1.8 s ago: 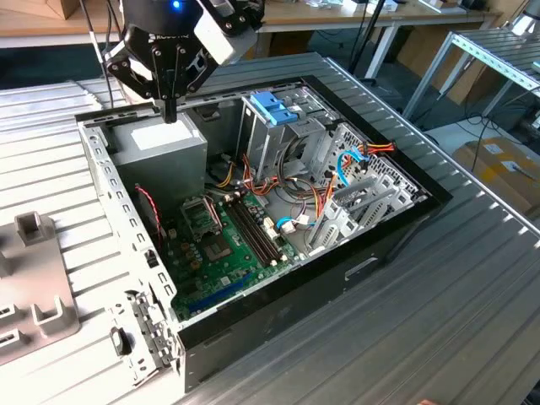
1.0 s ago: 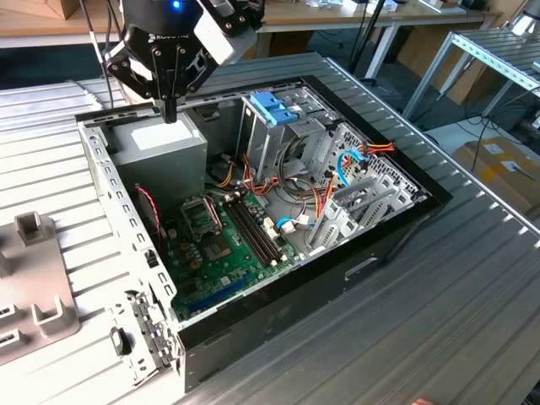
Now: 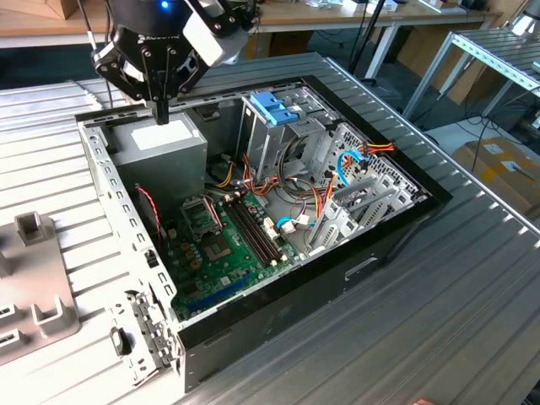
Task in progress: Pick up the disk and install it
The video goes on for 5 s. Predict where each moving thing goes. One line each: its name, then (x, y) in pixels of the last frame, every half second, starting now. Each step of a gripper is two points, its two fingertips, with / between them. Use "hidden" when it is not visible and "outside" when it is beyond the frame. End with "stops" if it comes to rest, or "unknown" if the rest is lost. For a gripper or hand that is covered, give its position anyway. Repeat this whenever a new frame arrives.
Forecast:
gripper: (163, 124)/(163, 124) (157, 125)/(156, 125) (152, 126)/(151, 126) (148, 127)/(147, 127) (147, 127)/(147, 127) (145, 128)/(145, 128) (139, 129)/(138, 129) (128, 132)/(128, 132) stops

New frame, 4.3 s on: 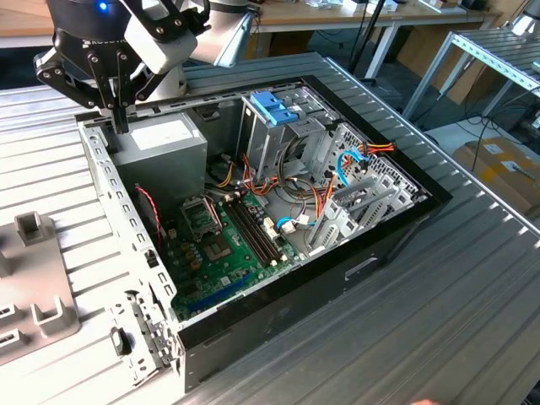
gripper: (126, 132)/(126, 132) (126, 132)/(126, 132) (121, 133)/(121, 133) (116, 134)/(115, 135) (115, 134)/(115, 135) (115, 134)/(115, 135) (112, 135)/(111, 135) (108, 136)/(107, 136) stops

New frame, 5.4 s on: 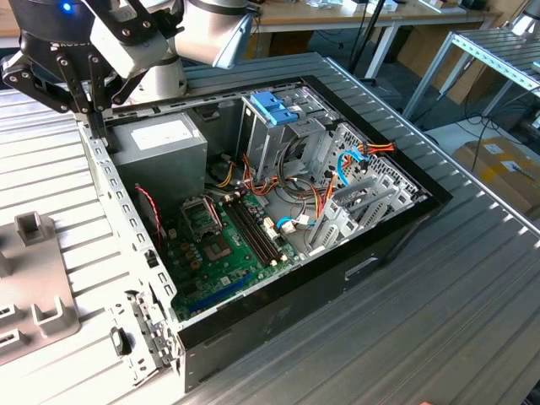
gripper: (104, 137)/(104, 137) (103, 137)/(103, 137) (102, 138)/(101, 138) (99, 138)/(99, 138) (93, 139)/(93, 140) (92, 140)/(91, 140) (91, 140)/(91, 140) (88, 141)/(88, 141) stops

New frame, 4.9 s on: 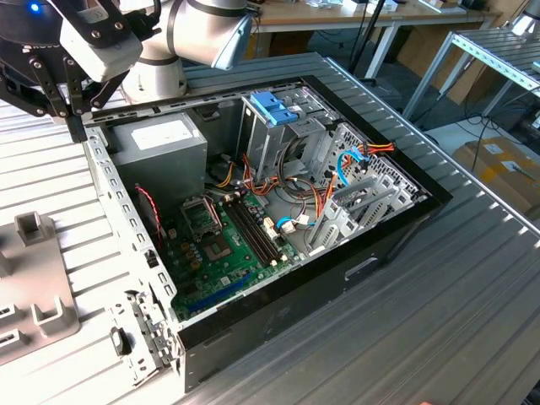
gripper: (86, 141)/(85, 141) (85, 141)/(85, 141) (84, 142)/(83, 142) (79, 143)/(78, 143) (75, 144)/(74, 144) (73, 144)/(72, 144) (70, 145)/(70, 145) (70, 145)/(69, 145) (69, 145)/(68, 145) (65, 146)/(64, 146) (64, 146)/(63, 146)

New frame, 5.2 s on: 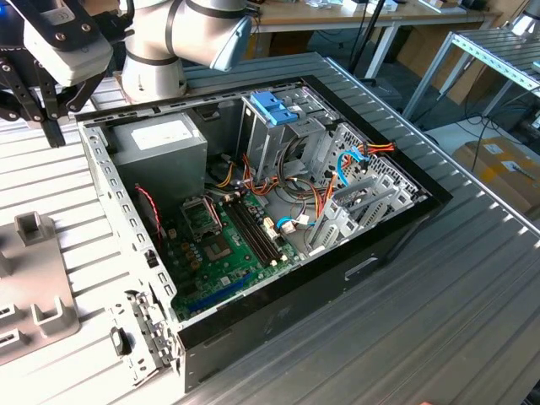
gripper: (64, 146)/(63, 146) (64, 146)/(63, 146) (61, 147)/(61, 147) (55, 148)/(54, 148) (43, 151)/(42, 151) (31, 154)/(30, 154) (18, 157)/(18, 157) (6, 160)/(5, 161) outside outside outside

